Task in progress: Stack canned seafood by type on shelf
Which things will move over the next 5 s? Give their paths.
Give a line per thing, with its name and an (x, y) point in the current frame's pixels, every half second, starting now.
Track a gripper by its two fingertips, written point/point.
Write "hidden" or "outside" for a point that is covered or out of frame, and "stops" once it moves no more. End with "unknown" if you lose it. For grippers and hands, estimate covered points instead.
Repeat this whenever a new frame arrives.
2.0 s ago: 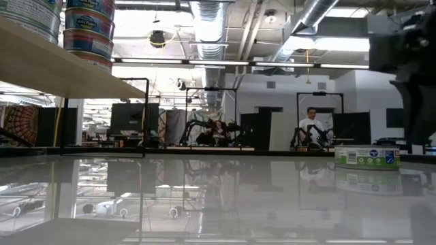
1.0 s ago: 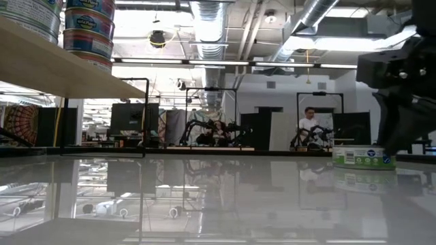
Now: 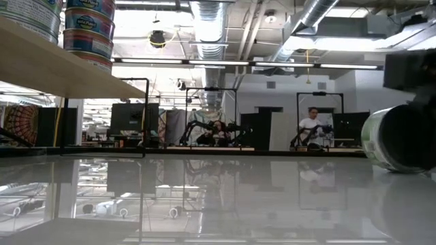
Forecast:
green and white tuna can: (398, 139) (419, 139) hidden hidden hidden (431, 139) (395, 116) (318, 59) (274, 21) hidden hidden
robot's right gripper: (417, 164)/(416, 163) outside/(434, 127) (422, 90)/(400, 91) outside/(419, 106) outside outside (420, 105)/(402, 111) (323, 53)/(315, 63) outside outside outside

